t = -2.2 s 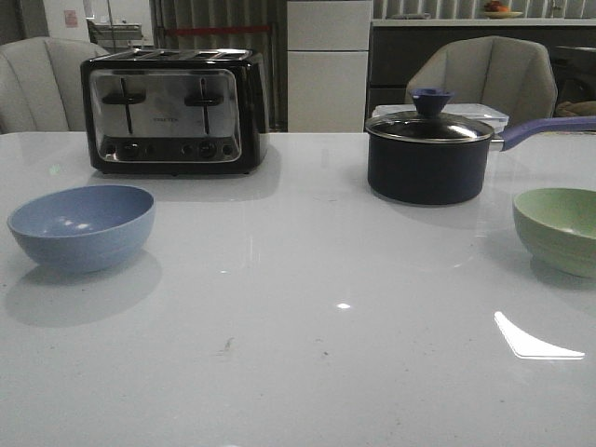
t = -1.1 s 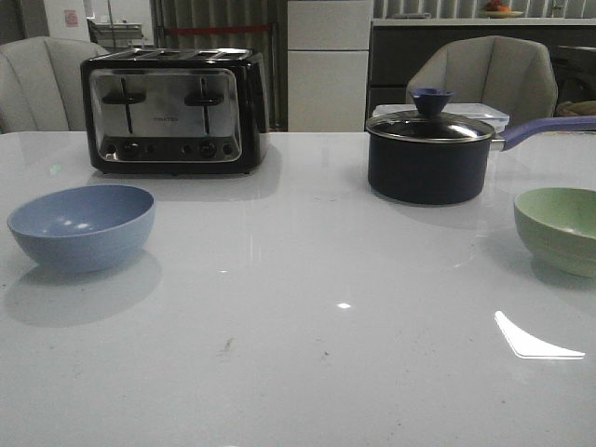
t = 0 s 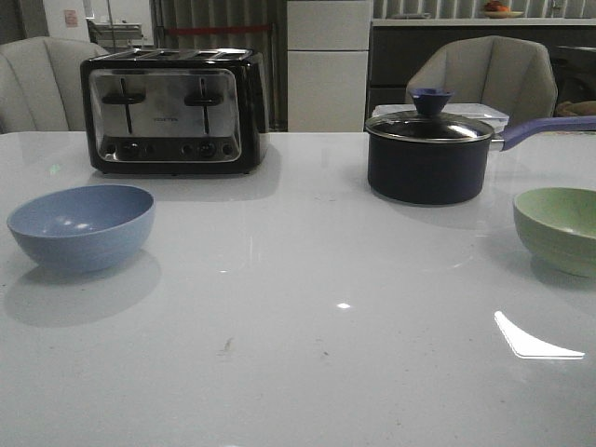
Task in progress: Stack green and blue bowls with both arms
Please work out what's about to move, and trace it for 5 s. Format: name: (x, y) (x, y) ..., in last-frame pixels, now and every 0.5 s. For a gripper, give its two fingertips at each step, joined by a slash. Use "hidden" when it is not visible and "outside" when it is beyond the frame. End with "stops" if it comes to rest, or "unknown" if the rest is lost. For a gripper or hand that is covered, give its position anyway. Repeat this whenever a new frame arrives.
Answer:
green bowl: (579, 232) (579, 232) (579, 232) (579, 232) (579, 232) (573, 217) (479, 199) (376, 221) (325, 273) (314, 284) (314, 284)
robot's right gripper: outside outside outside outside outside outside (544, 167)/(565, 169) (388, 235)/(407, 235) (357, 279)/(385, 278) (360, 180)/(400, 174) (486, 128)/(524, 112)

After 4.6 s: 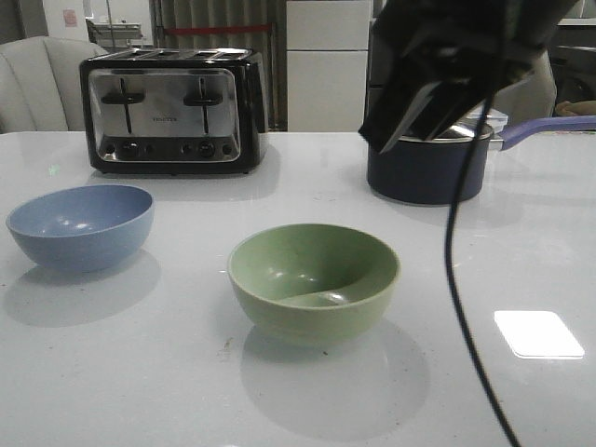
blue bowl: (81, 228) (81, 228) (81, 228) (81, 228) (105, 180) (151, 144) (292, 194) (318, 248) (318, 257) stops
robot's left gripper: outside outside outside (14, 224)/(48, 222) (32, 224)/(45, 224) (108, 130)/(119, 130) (247, 181)/(258, 183) (269, 233)/(280, 236) (259, 232)/(292, 241) (185, 64)/(224, 72) outside
robot's right gripper: (372, 148)/(412, 138) (520, 143)/(557, 123) (548, 158)/(583, 135) (548, 159)/(583, 136) (550, 161)/(584, 138) (550, 161)/(584, 138) (551, 162)/(585, 139) (559, 174)/(592, 150) (560, 175)/(592, 150) (594, 158)/outside outside

